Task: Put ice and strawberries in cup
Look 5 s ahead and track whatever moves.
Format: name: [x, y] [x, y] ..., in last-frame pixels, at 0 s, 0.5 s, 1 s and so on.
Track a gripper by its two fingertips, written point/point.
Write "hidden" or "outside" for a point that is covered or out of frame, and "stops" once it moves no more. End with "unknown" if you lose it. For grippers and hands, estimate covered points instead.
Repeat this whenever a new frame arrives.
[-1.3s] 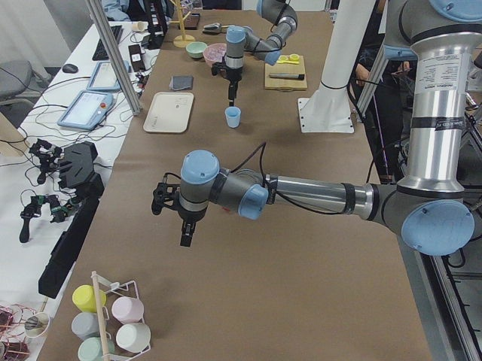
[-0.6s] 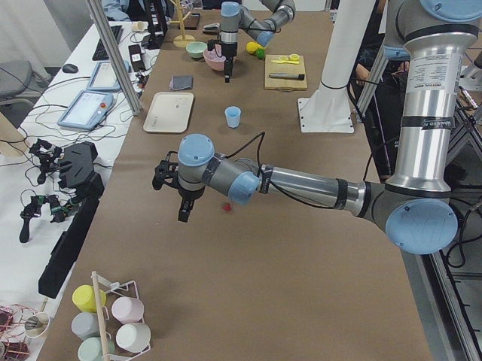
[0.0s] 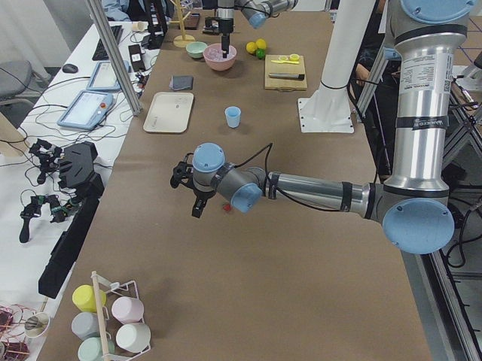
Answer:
left gripper: [195, 217]/[197, 212] [208, 215]/[210, 209] [218, 215]/[220, 209] [220, 218]/[222, 212] [221, 214]/[223, 210] [219, 195]/[221, 193] [214, 164]/[215, 161] [213, 135]/[213, 133] [225, 114]/[225, 111] [227, 107]/[228, 104] [224, 111]/[225, 108]

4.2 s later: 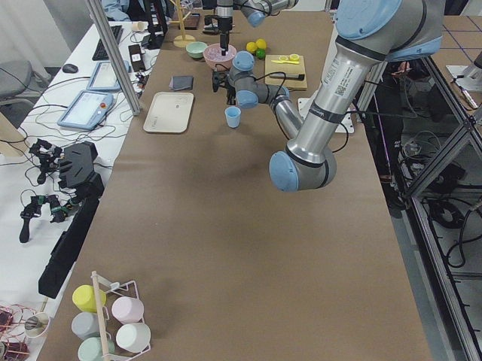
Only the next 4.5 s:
left gripper: [230, 105]/[230, 102] [226, 109]/[227, 106] [222, 113]/[223, 109] [206, 132]/[208, 128] [178, 166]/[181, 162] [172, 225]/[175, 219] [178, 262]/[180, 256] [193, 254]/[195, 248] [200, 254]/[201, 248] [202, 259]/[203, 253]
right gripper: [224, 55]/[224, 53] [223, 53]/[223, 50] [222, 50]/[222, 48] [222, 42]/[222, 40] [222, 28]/[222, 26] outside outside outside outside outside

